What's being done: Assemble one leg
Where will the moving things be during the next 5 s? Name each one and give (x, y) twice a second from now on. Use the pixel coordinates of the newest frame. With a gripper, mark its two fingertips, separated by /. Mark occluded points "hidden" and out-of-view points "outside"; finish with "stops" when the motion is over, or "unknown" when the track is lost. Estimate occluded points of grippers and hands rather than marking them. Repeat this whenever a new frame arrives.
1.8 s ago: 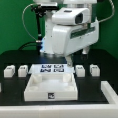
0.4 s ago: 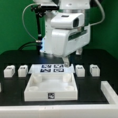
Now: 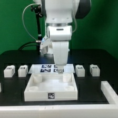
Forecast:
white square tabletop: (51, 87) (51, 87) (52, 88) (53, 89) (66, 92) (80, 95) (81, 95) stops
gripper: (61, 72)/(60, 66) (54, 80)/(52, 73) (49, 80)/(49, 75) (49, 77)/(49, 77) (52, 78)/(52, 77) (73, 82)/(73, 81) (72, 83)/(72, 82) (73, 86)/(70, 80) (73, 86)/(70, 79) (77, 74)/(80, 68) (88, 69)/(99, 64)

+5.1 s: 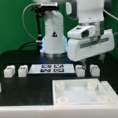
white table leg with tags: (95, 70) (95, 70) (95, 70) (95, 70) (95, 70) (97, 70) (96, 67) (96, 61) (96, 55) (97, 53) (100, 63)
gripper: (87, 69)/(100, 64) (90, 67)/(106, 65) (89, 67)/(104, 66) (90, 67)/(105, 66) (90, 70)/(105, 70) (94, 70)/(101, 70) (94, 70)/(100, 70) (89, 52)/(97, 51) (90, 58)/(98, 57) (93, 50)/(103, 48) (92, 55)/(102, 53)

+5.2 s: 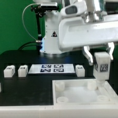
white table leg with tags: (102, 69) (103, 76) (103, 83) (104, 87) stops
gripper: (95, 61)/(106, 59) (98, 78)/(109, 76) (98, 80)/(108, 78) (96, 83)/(110, 80) (92, 83)/(113, 80) (94, 78)/(117, 74) (91, 80)/(114, 76) (94, 83)/(117, 79) (91, 81)/(114, 76) (93, 84)/(117, 79) (98, 82)/(109, 82)

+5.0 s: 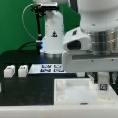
white table leg with tags: (103, 87) (104, 88) (104, 89) (105, 89) (104, 89) stops
gripper: (98, 82)/(109, 82) (101, 83)/(110, 86) (102, 82)/(109, 87) (95, 81)/(117, 85) (93, 86)/(116, 82) (99, 85)/(111, 84) (98, 84)/(108, 87) (100, 83)/(104, 88) (99, 84)/outside (93, 87)/(117, 86) (98, 87)/(110, 86)

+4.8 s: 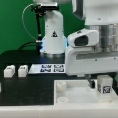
gripper: (93, 87)/(114, 85) (99, 86)/(110, 87) (101, 85)/(108, 90) (102, 84)/(107, 90) (94, 85)/(114, 90) (91, 88)/(116, 87) (96, 88)/(111, 87) (101, 86)/(109, 89) (106, 86)/(107, 90) (104, 85)/(104, 91) (108, 70)/(111, 77)

